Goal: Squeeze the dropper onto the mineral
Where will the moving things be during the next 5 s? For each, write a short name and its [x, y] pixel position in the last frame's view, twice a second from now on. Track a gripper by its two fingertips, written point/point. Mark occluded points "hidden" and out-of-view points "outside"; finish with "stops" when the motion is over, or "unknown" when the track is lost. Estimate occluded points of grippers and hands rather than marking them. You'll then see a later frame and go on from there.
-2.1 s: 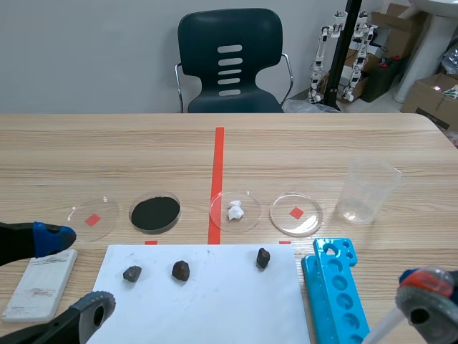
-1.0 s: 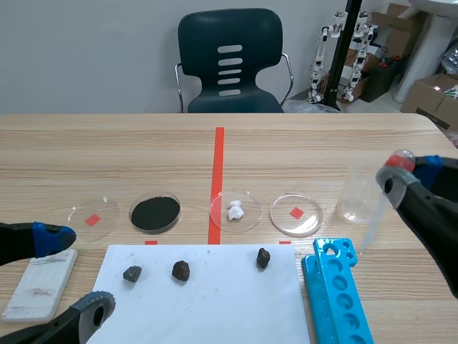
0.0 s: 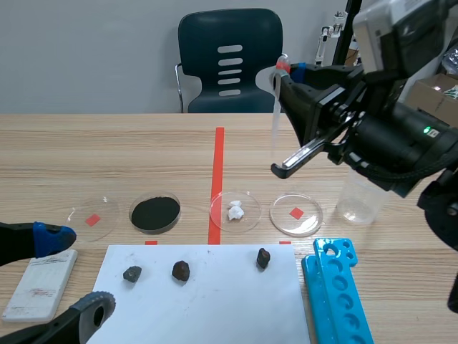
plastic dropper with red band: [278, 101] [245, 127] [236, 139] [227, 140] [224, 166] [229, 170] [232, 166] stops
robot's right gripper: [278, 76]/[281, 75] [242, 104]/[245, 103] [238, 112]/[241, 111] [224, 115]/[227, 114] [214, 148]/[216, 147] [225, 145]/[227, 144] [228, 140]/[230, 139] stops

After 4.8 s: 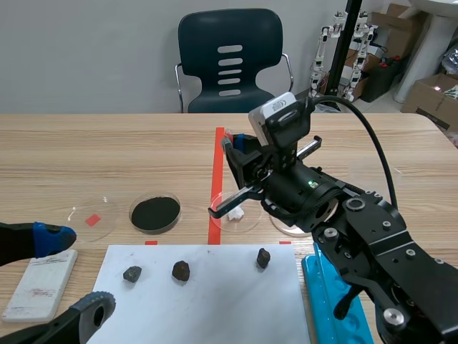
plastic dropper with red band: [232, 166] [232, 166] [232, 166] [234, 156] [267, 140] [328, 160] [358, 205] [362, 213] stops
robot's right gripper: [229, 140]/[230, 139] [229, 140]/[230, 139] [229, 140]/[230, 139] [229, 134]/[230, 133] [264, 106]/[265, 105] [341, 131]/[343, 130] [369, 191]/[371, 189] stops

